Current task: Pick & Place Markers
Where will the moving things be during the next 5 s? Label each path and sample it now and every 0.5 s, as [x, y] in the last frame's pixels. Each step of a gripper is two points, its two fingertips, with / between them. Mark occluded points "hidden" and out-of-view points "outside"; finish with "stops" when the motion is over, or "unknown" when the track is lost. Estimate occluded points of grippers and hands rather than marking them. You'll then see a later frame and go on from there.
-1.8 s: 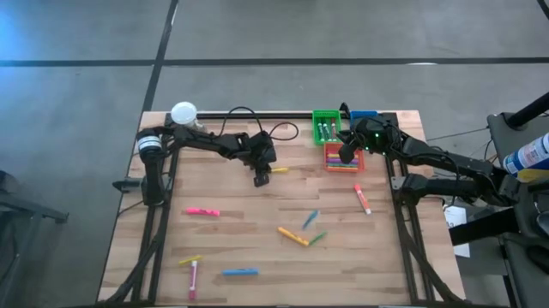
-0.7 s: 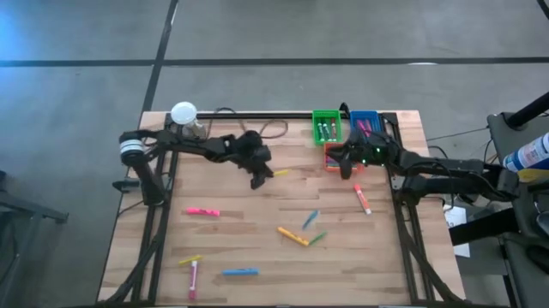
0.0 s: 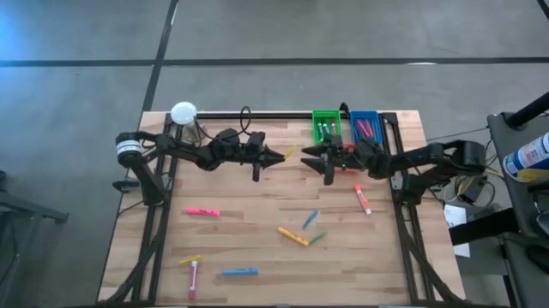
yellow crayon: [289, 153] [290, 152] [290, 153] hidden hidden [358, 130] [358, 130] hidden [358, 130] stops
robot's left gripper: [284, 158]/[284, 158] [284, 158]/[284, 158] [284, 158]/[284, 159] [279, 161]/[278, 163] [270, 163]/[270, 165] [248, 163]/[248, 164] [243, 165]/[243, 167] [244, 166]/[244, 167] [247, 156]/[247, 157] stops
robot's right gripper: [301, 159]/[301, 150] [287, 155]/[288, 147] [288, 152]/[288, 150] [318, 130]/[320, 128] [360, 121]/[362, 120] [362, 128]/[365, 126] [359, 122]/[366, 118] [349, 121]/[351, 119] [328, 148]/[329, 146] [308, 189]/[312, 183] [292, 228]/[296, 219]

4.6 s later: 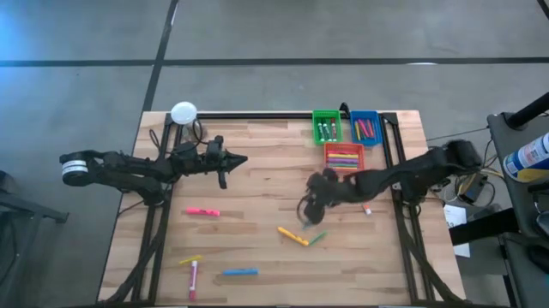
yellow-orange highlighter: [293, 236] hidden hidden hidden hidden hidden hidden hidden [344, 151] stops
robot's left gripper: [247, 158]/[247, 158] [247, 158]/[247, 158] [247, 157]/[247, 157] [247, 157]/[247, 157] [247, 160]/[247, 160] [247, 161]/[247, 161] [247, 160]/[247, 160] [250, 174]/[250, 174] [249, 198]/[249, 201] [232, 235]/[232, 240] [204, 250]/[205, 255]
robot's right gripper: [303, 198]/[306, 192] [289, 235]/[293, 225] [292, 240]/[294, 234] [290, 237]/[291, 233] [329, 169]/[329, 166] [344, 154]/[344, 151] [344, 158]/[344, 153] [329, 160]/[330, 153] [315, 173]/[316, 167] [312, 181]/[313, 175] [311, 189]/[312, 182]

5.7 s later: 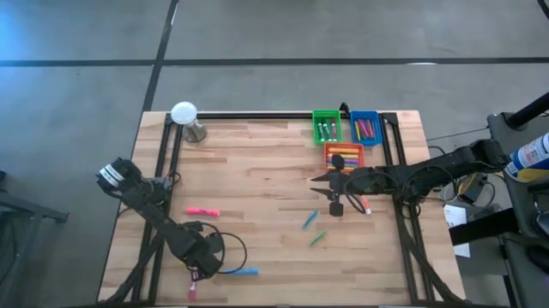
yellow crayon: hidden hidden [178, 274] [178, 274] hidden hidden hidden hidden [178, 276] [178, 276] [210, 243]
pink and white marker: [193, 281] [193, 281] [193, 284] [194, 289] stops
robot's left gripper: [200, 254]/[201, 259] [202, 255]/[202, 255] [193, 258]/[194, 259] [184, 275]/[187, 277] [176, 280]/[179, 282] [174, 280]/[178, 282] [172, 276]/[175, 278] [168, 269]/[171, 271] [176, 273]/[179, 275] [180, 273]/[181, 273] [212, 249]/[213, 249]
robot's right gripper: [311, 188]/[311, 182] [310, 188]/[311, 181] [310, 188]/[310, 181] [311, 195]/[311, 188] [312, 199]/[312, 192] [312, 199]/[312, 192] [312, 200]/[312, 192] [312, 200]/[312, 193] [312, 200]/[312, 193] [312, 200]/[312, 193] [312, 195]/[312, 188]

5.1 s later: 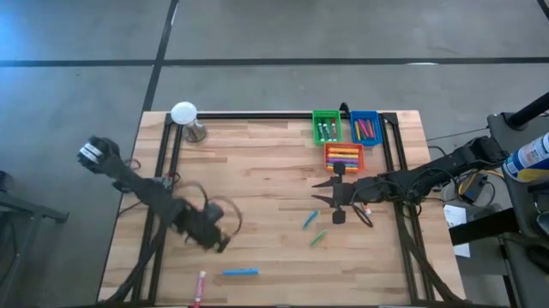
yellow crayon: [218, 235] [249, 202] [266, 189] [272, 190] [273, 191] [282, 182] hidden hidden hidden hidden [365, 127]
pink and white marker: [199, 291] [211, 292] [216, 293] stops
robot's left gripper: [218, 239]/[219, 240] [256, 193]/[256, 193] [272, 182]/[272, 181] [276, 183]/[276, 183] [274, 185]/[274, 185] [269, 166]/[268, 166] [269, 141]/[269, 142] [268, 140]/[269, 141] [268, 146]/[268, 147] [268, 148]/[268, 149] [274, 143]/[274, 144]
robot's right gripper: [312, 195]/[312, 188] [300, 201]/[300, 193] [275, 197]/[274, 188] [266, 192]/[265, 188] [266, 192]/[266, 190] [272, 188]/[272, 186] [313, 145]/[314, 143] [348, 121]/[350, 120] [356, 125]/[358, 124] [355, 123]/[361, 121] [350, 123]/[353, 120]

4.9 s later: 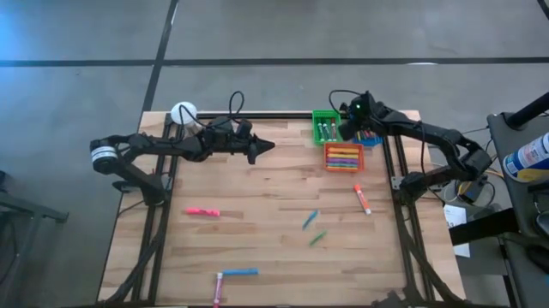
robot's left gripper: [273, 143]/[274, 143] [275, 143]/[275, 144] [272, 141]/[272, 141] [259, 145]/[259, 145] [256, 149]/[256, 149] [255, 151]/[255, 151] [255, 152]/[255, 152] [255, 152]/[255, 152] [255, 152]/[255, 152] [253, 155]/[253, 155] [250, 158]/[250, 158]
robot's right gripper: [351, 121]/[356, 118] [342, 123]/[343, 123] [326, 136]/[327, 135] [319, 182]/[320, 176] [313, 211]/[313, 201] [310, 228]/[306, 220] [313, 225]/[309, 221] [314, 225]/[311, 219] [313, 224]/[321, 221] [309, 223]/[317, 224] [311, 215]/[320, 216]

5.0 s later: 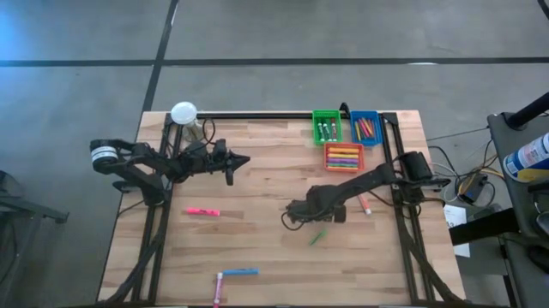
robot's left gripper: [250, 158]/[250, 158] [250, 160]/[250, 160] [250, 160]/[250, 160] [250, 160]/[250, 160] [251, 160]/[251, 160] [254, 160]/[254, 160] [261, 164]/[261, 164] [274, 159]/[274, 159] [271, 162]/[271, 162] [266, 161]/[266, 161] [266, 160]/[266, 160]
robot's right gripper: [311, 215]/[320, 216] [311, 214]/[315, 214] [309, 191]/[311, 190] [349, 133]/[352, 132] [362, 130]/[366, 129] [355, 130]/[359, 129] [336, 141]/[336, 141] [338, 148]/[338, 147] [341, 175]/[344, 172] [356, 198]/[362, 194] [359, 202]/[366, 199]

